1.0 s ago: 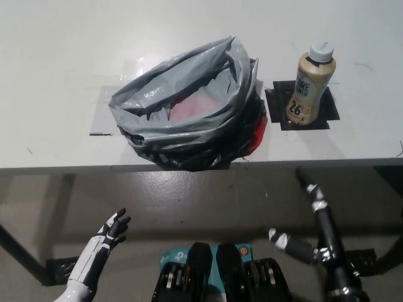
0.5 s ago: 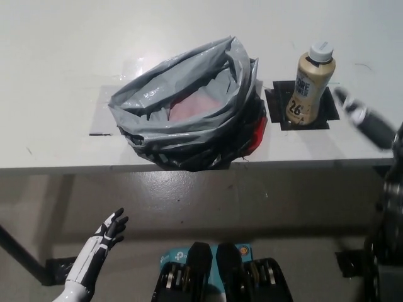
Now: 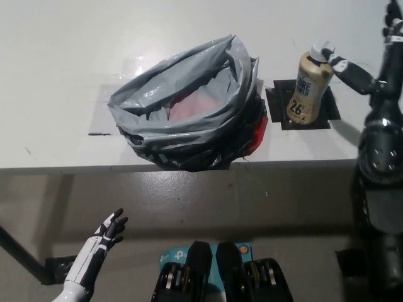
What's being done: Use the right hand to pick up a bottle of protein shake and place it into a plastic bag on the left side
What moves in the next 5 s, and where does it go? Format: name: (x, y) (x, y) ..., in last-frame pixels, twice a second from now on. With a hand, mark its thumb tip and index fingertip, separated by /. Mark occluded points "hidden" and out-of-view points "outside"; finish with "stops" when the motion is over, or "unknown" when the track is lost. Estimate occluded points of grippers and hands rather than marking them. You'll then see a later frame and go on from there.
tan protein shake bottle: (311, 86) (311, 86) (310, 84) (334, 52) (346, 14) (252, 3) (170, 13) (165, 39) (162, 100) stops
left hand: (115, 223)/(122, 209) (115, 220)/(123, 206) (113, 219)/(121, 206) (113, 213)/(122, 199) (114, 211)/(124, 197) (115, 213)/(125, 198) (119, 207)/(129, 193) (123, 200)/(133, 185) (127, 199)/(137, 185) (128, 194)/(139, 181) (128, 189)/(139, 176)
right hand: (324, 51)/(392, 0) (290, 72)/(344, 21) (292, 110)/(325, 79) (326, 60)/(349, 59) (350, 13)/(367, 15) (247, 12)/(271, 1) (171, 29)/(185, 0) (182, 61)/(177, 22) (178, 118)/(171, 64) (196, 7)/(242, 0) (268, 124)/(309, 1)

